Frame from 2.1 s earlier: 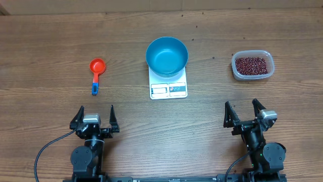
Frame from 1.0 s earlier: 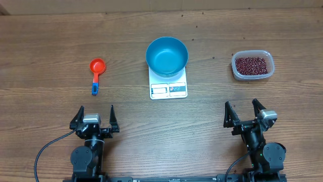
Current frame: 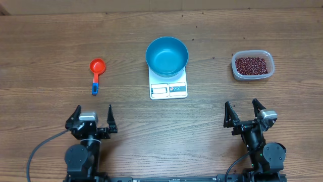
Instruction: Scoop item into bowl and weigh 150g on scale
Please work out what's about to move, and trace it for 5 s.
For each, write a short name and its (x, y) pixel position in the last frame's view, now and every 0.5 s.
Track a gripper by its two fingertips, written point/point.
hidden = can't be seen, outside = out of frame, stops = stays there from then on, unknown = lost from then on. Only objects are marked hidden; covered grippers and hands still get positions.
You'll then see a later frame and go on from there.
red measuring scoop with blue handle: (96, 73) (96, 73) (96, 73) (97, 73) (97, 73) (97, 73) (97, 73) (97, 69) (92, 48) (101, 43) (125, 60)
robot's left gripper: (81, 107)/(109, 106) (77, 89)/(107, 87) (88, 61)/(115, 63) (82, 61)/(100, 59) (88, 70)/(100, 69) (92, 67)/(95, 67) (91, 65)/(95, 65) (94, 67)/(95, 67) (91, 60)/(91, 60) (98, 46)/(98, 46) (115, 60)/(115, 60)
robot's right gripper: (228, 103)/(253, 100) (228, 102)/(253, 100) (228, 102)/(253, 100) (228, 103)/(253, 100) (228, 103)/(253, 100) (228, 103)/(253, 100) (228, 102)/(253, 100) (228, 103)/(253, 100) (228, 103)/(253, 100) (228, 102)/(253, 99) (213, 114)/(229, 102)

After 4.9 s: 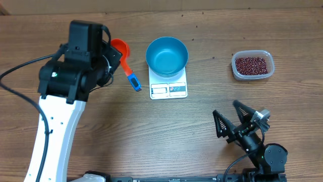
red measuring scoop with blue handle: (124, 59) (126, 64) (127, 62) (130, 67) (142, 79) (148, 82) (147, 81) (147, 80) (150, 80) (151, 82) (160, 89)
robot's left gripper: (114, 59)/(114, 58) (115, 63)/(115, 63) (116, 63)/(116, 63) (119, 73)/(119, 73) (132, 85)/(132, 85) (139, 88)/(140, 88) (138, 87)/(138, 87) (138, 86)/(138, 85) (141, 86)/(141, 86) (138, 93)/(141, 77) (131, 62)/(150, 50)
robot's right gripper: (215, 111)/(233, 101) (207, 126)/(217, 109) (202, 103)/(206, 90) (182, 82)/(184, 80) (158, 87)/(161, 88) (157, 86)/(159, 87) (158, 85)/(160, 86) (157, 86)/(158, 87) (157, 87)/(158, 87) (158, 88)/(158, 89) (165, 95)/(165, 95)

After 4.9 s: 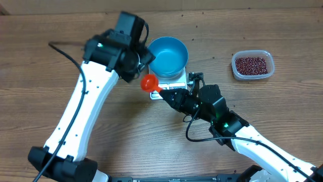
red measuring scoop with blue handle: (155, 87) (178, 97) (215, 87) (238, 78) (245, 74) stops
robot's left gripper: (134, 69)/(149, 56) (124, 60)/(152, 51) (130, 60)/(158, 56) (142, 63)/(167, 62) (169, 80)/(169, 80) (175, 94)/(175, 94) (174, 86)/(174, 86) (174, 89)/(174, 90) (172, 89)/(172, 89) stops
robot's right gripper: (163, 93)/(163, 94) (184, 101)/(184, 101) (217, 92)/(217, 92) (239, 83)/(239, 83) (245, 79)/(245, 79) stops

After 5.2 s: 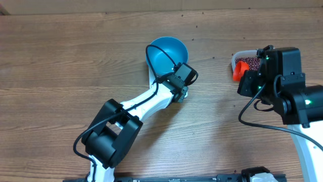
red measuring scoop with blue handle: (243, 75) (243, 76) (243, 77) (243, 77) (243, 76) (243, 75) (240, 75) (236, 74) (242, 71) (245, 68) (245, 68)
robot's left gripper: (172, 88)/(172, 88) (172, 88)/(172, 88) (170, 87)/(170, 87) (169, 92)/(169, 92) (166, 81)/(166, 81) (143, 72)/(152, 76) (136, 72)/(161, 80) (137, 70)/(160, 83) (136, 63)/(160, 78) (135, 61)/(160, 74) (135, 61)/(160, 74)
robot's right gripper: (244, 80)/(244, 80) (244, 81)/(244, 81) (244, 81)/(244, 81) (244, 81)/(244, 81) (244, 81)/(244, 81) (243, 79)/(243, 79) (238, 80)/(239, 80) (236, 79)/(236, 79) (244, 75)/(244, 75) (245, 73)/(245, 73) (245, 72)/(245, 72)

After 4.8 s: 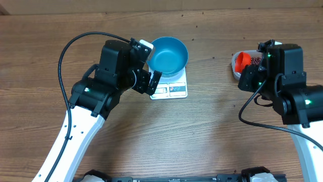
red measuring scoop with blue handle: (245, 68) (245, 68) (245, 68) (245, 68) (244, 68) (251, 63) (282, 45) (272, 55) (262, 65) (259, 66) (255, 67)
robot's left gripper: (135, 61)/(160, 74) (135, 61)/(160, 74) (135, 67)/(160, 81) (131, 70)/(156, 86) stops
robot's right gripper: (245, 72)/(245, 72) (245, 73)/(245, 73) (245, 73)/(245, 73) (245, 73)/(245, 73) (245, 73)/(245, 73) (248, 72)/(248, 72) (280, 49)/(280, 49) (267, 60)/(267, 60) (261, 65)/(261, 65) (255, 66)/(255, 66) (257, 69)/(257, 69)

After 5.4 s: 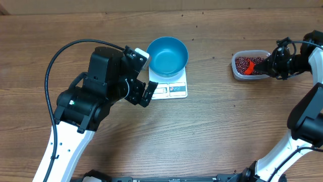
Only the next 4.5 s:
red measuring scoop with blue handle: (252, 67) (264, 65) (262, 62) (253, 57) (214, 54) (193, 49) (180, 47) hidden hidden hidden
robot's right gripper: (256, 68)/(256, 68) (272, 68)/(272, 68) (272, 66)/(272, 66) (263, 62)/(263, 62) (224, 57)/(224, 57) (192, 44)/(192, 44) (180, 51)/(180, 51) (179, 49)/(179, 49) (176, 50)/(176, 50) (188, 45)/(188, 45)

